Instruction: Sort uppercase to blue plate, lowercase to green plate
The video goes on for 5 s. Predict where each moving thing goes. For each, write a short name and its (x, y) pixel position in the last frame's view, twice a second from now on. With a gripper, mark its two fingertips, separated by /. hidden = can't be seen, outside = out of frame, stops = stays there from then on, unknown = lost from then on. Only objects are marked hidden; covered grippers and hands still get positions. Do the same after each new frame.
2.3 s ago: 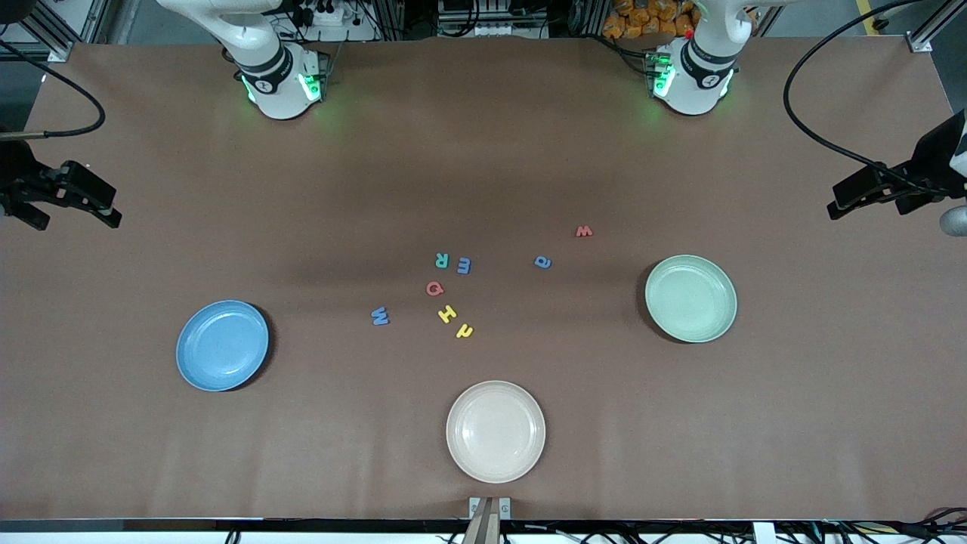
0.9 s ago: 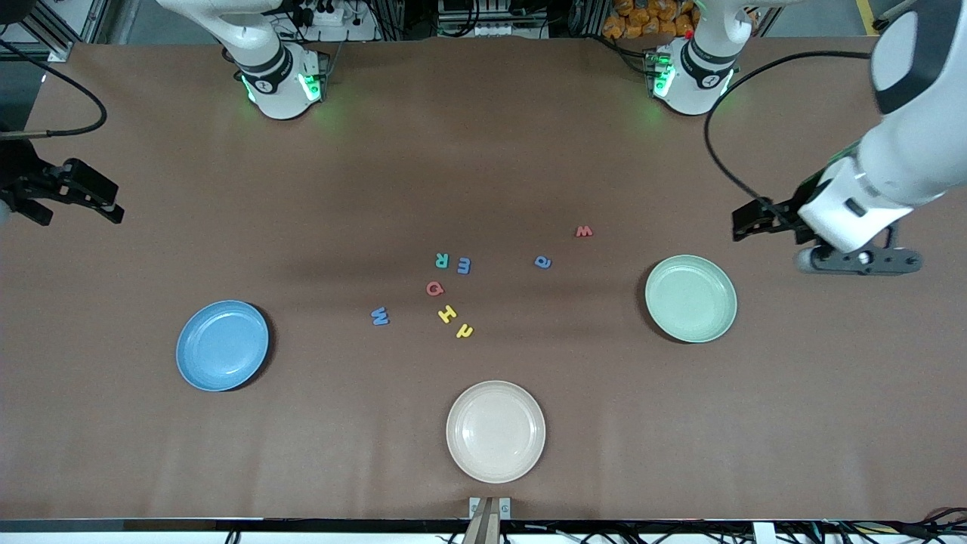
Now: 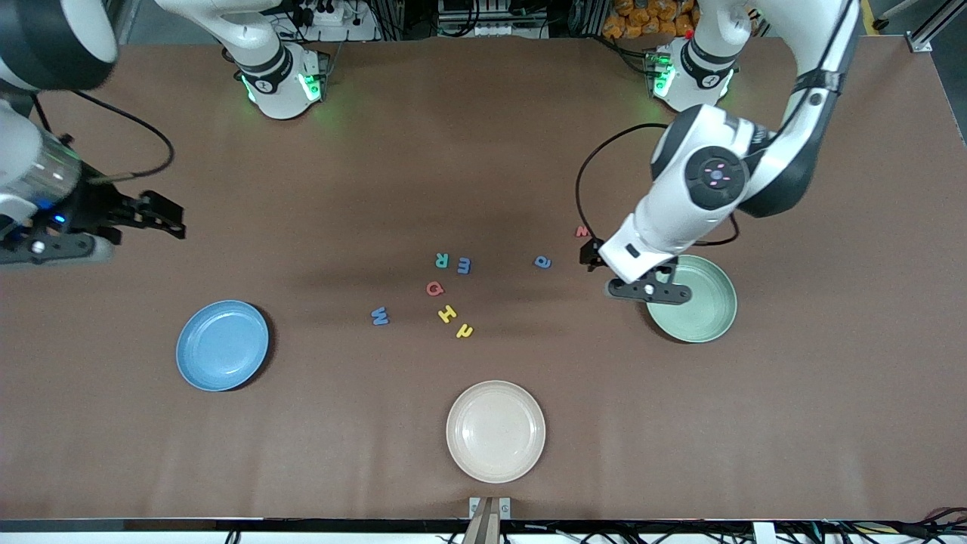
blue letter W: (379, 316) (379, 316) (379, 316) (379, 316) (379, 316) (379, 316) (379, 316) (379, 316) (379, 317) (368, 325) (349, 332)
robot's left gripper: (590, 268)/(637, 273) (564, 255)/(606, 260) (565, 247)/(604, 252) (564, 232)/(601, 237) (558, 229)/(594, 234) (563, 233)/(600, 238) (563, 233)/(600, 237) (565, 234)/(596, 237) stops
robot's right gripper: (126, 240)/(184, 234) (228, 279)/(279, 269) (295, 301)/(340, 291) (334, 306)/(376, 298) (352, 315)/(391, 307) (355, 318)/(394, 311) (356, 318)/(395, 311) (366, 316)/(404, 309) (367, 319)/(397, 314) (374, 321)/(388, 318) (344, 331)/(359, 329)

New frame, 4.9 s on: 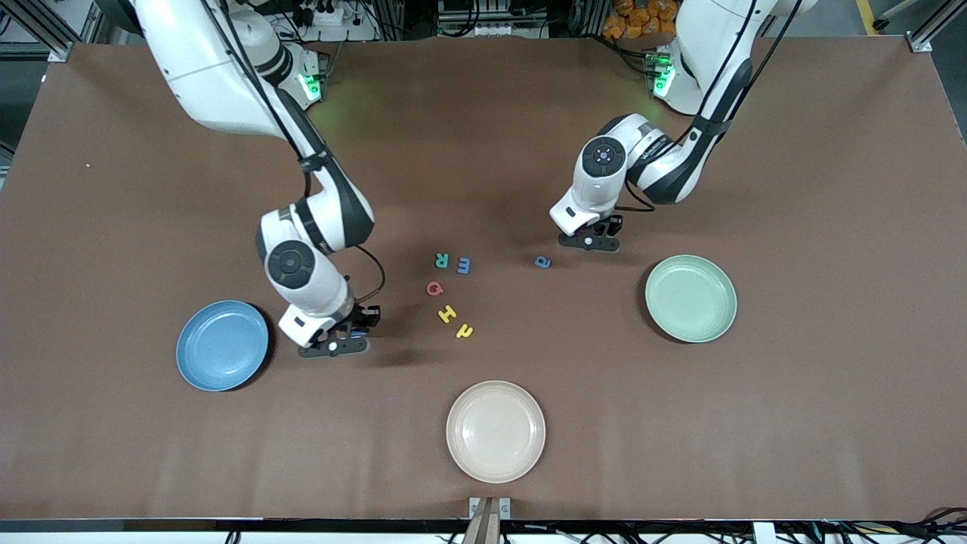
blue letter W: (358, 331) (295, 338) (223, 344) (234, 352) (248, 360) stops
robot's left gripper: (572, 234)/(597, 236) (574, 235)/(599, 237) (569, 232)/(594, 234) (572, 235)/(599, 237) (570, 236)/(597, 237) (570, 238)/(596, 239) (569, 235)/(596, 235) (569, 235)/(595, 235) (572, 235)/(588, 236) (575, 238)/(591, 239) (607, 257)/(624, 258)
robot's right gripper: (351, 330)/(366, 328) (289, 338)/(304, 335) (215, 347)/(231, 342) (194, 350)/(235, 337) (195, 350)/(239, 336) (196, 349)/(240, 336) (199, 348)/(242, 335) (199, 348)/(242, 334) (204, 346)/(248, 334) (223, 343)/(266, 332) (234, 340)/(277, 332)

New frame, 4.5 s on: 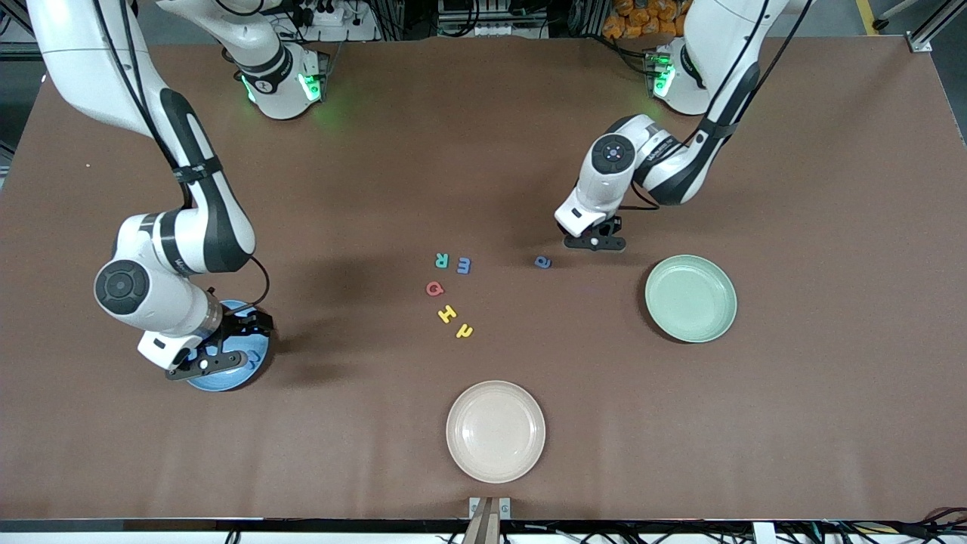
robot's left gripper: (575, 238)/(591, 239) (607, 257)/(624, 258) (644, 262)/(662, 266) (665, 273)/(682, 278) (661, 278)/(678, 283) (653, 276)/(687, 288) (627, 274)/(667, 282) (554, 269)/(594, 271) (530, 281)/(569, 282) (527, 278)/(566, 278) (529, 274)/(567, 273)
robot's right gripper: (223, 343)/(266, 332) (234, 340)/(278, 332) (249, 336)/(292, 330) (278, 328)/(321, 325) (290, 325)/(333, 323) stops

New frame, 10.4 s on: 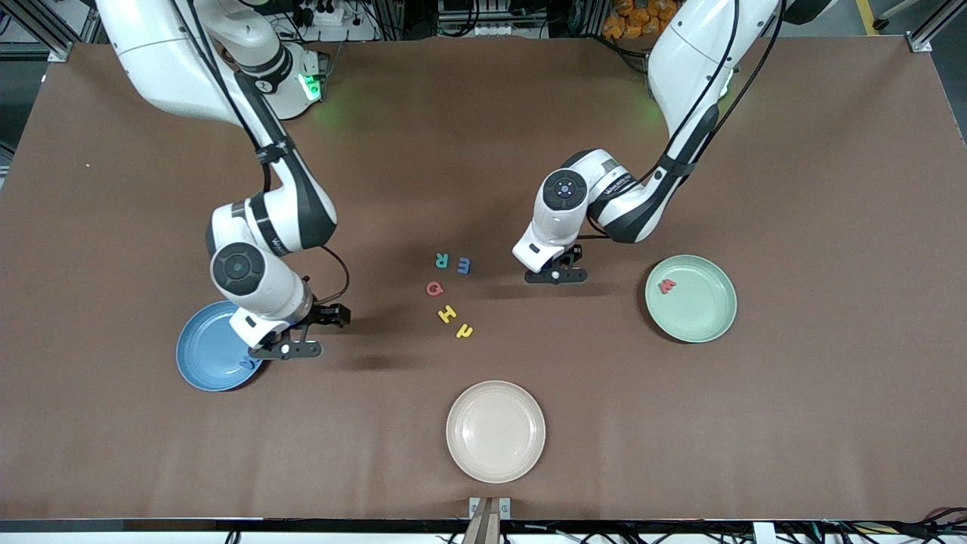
robot's left gripper: (536, 268)/(552, 267) (544, 266)/(560, 265) (574, 263)/(591, 263) (617, 264)/(634, 266) (655, 267)/(671, 271) (673, 271)/(689, 276) (671, 270)/(688, 275) (660, 265)/(699, 276) (654, 266)/(693, 275) (618, 276)/(659, 282) (552, 282)/(593, 281)
robot's right gripper: (297, 324)/(340, 323) (349, 305)/(391, 303) (384, 284)/(425, 280) (393, 275)/(432, 272) (415, 263)/(453, 263) (419, 260)/(456, 260) (421, 258)/(457, 259) (435, 261)/(446, 262) (424, 276)/(436, 277) (359, 304)/(371, 304) (272, 331)/(286, 329)

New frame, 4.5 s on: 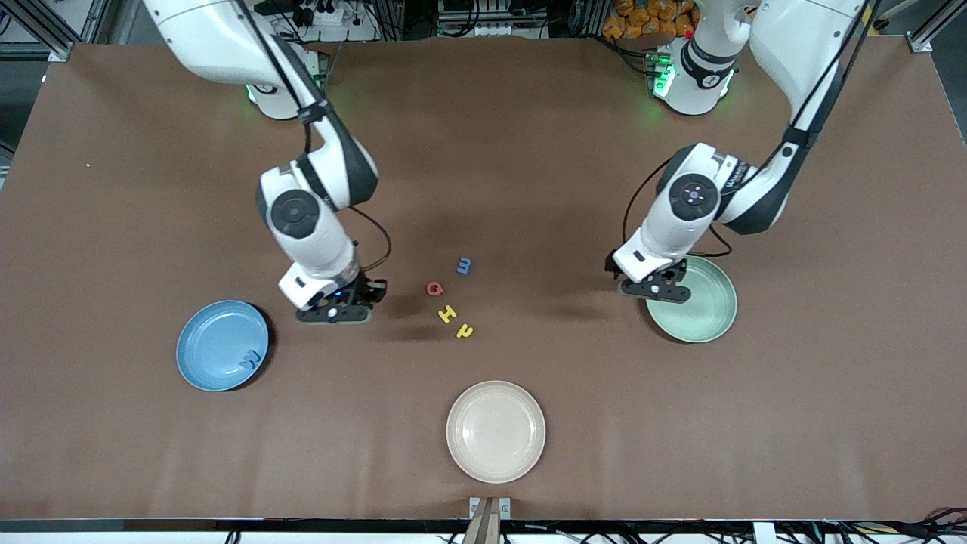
robot's left gripper: (616, 276)/(658, 282) (550, 282)/(591, 281) (504, 265)/(544, 267) (483, 273)/(522, 276) (463, 274)/(502, 275) (452, 264)/(490, 263) (450, 262)/(488, 263) (450, 263)/(487, 268) stops
robot's right gripper: (357, 305)/(369, 305) (271, 332)/(284, 330) (199, 339)/(212, 335) (172, 339)/(207, 329) (158, 337)/(203, 327) (174, 329)/(218, 325) stops

